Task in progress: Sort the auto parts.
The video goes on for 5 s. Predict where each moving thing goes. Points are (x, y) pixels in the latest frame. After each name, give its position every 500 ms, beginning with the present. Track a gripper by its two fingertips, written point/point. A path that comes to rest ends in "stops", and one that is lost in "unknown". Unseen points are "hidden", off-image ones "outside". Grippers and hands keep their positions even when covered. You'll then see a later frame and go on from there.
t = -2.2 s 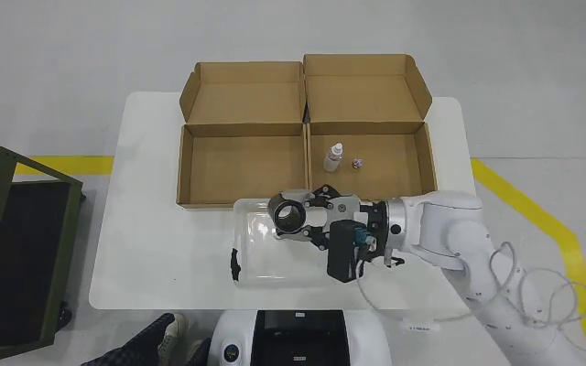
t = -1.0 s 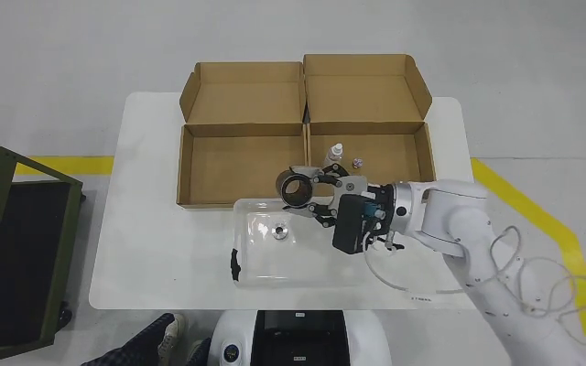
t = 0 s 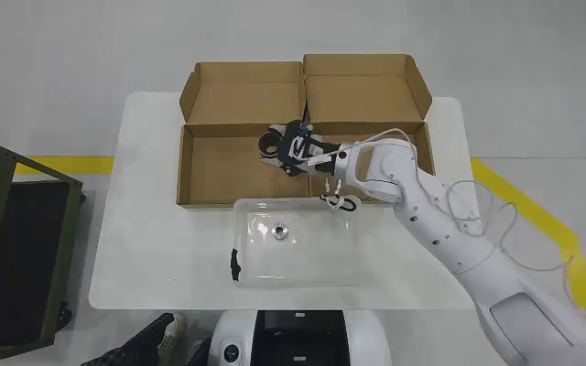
dark metal cylindrical sleeve: (271, 145) (275, 138) (276, 140) (278, 145) hidden hidden hidden (282, 154) stops
robot's right gripper: (261, 161)/(270, 133) (263, 150)/(274, 127) (264, 152)/(276, 131) (267, 153)/(279, 134) (267, 156)/(279, 137) (256, 165)/(279, 124) (235, 200)/(251, 139) (243, 242)/(249, 176) (260, 267)/(257, 204) (274, 266)/(272, 209) (278, 257)/(277, 212)

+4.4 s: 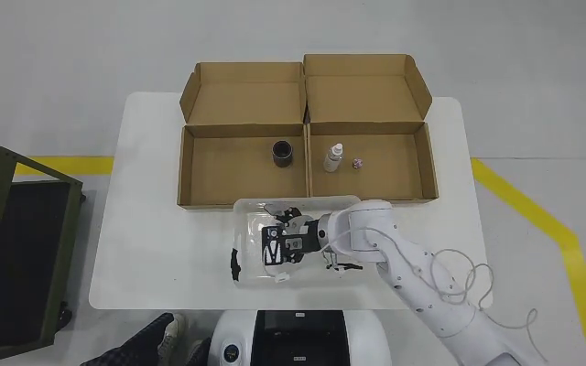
small silver metal bushing: hidden hidden hidden hidden hidden (264, 220) (274, 205) (285, 199) (292, 192) (285, 184) (278, 176)
robot's right gripper: (272, 267)/(268, 209) (278, 258)/(277, 211) (276, 251)/(276, 217) (272, 242)/(272, 226) (262, 241)/(262, 222) (252, 233)/(253, 211) (268, 217)/(271, 193) (281, 212)/(286, 187) (280, 208)/(285, 183) (260, 193)/(264, 172) (262, 174)/(267, 157)

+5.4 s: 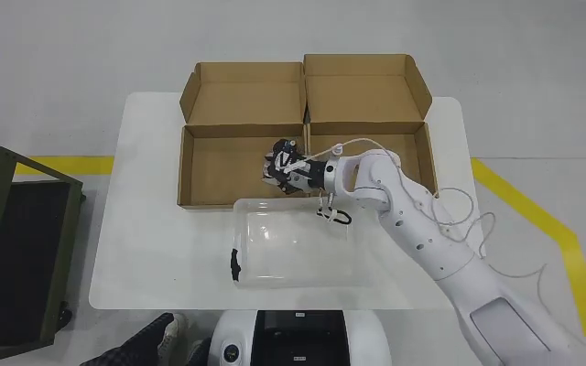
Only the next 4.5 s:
small silver metal bushing: (272, 169) hidden hidden hidden hidden hidden hidden (277, 181) stops
robot's right gripper: (262, 180)/(267, 164) (263, 182)/(268, 168) (265, 184)/(270, 170) (266, 186)/(271, 171) (264, 188)/(270, 168) (252, 183)/(258, 159) (273, 180)/(283, 150) (324, 198)/(364, 138) (371, 205)/(421, 162) (406, 216)/(464, 183)

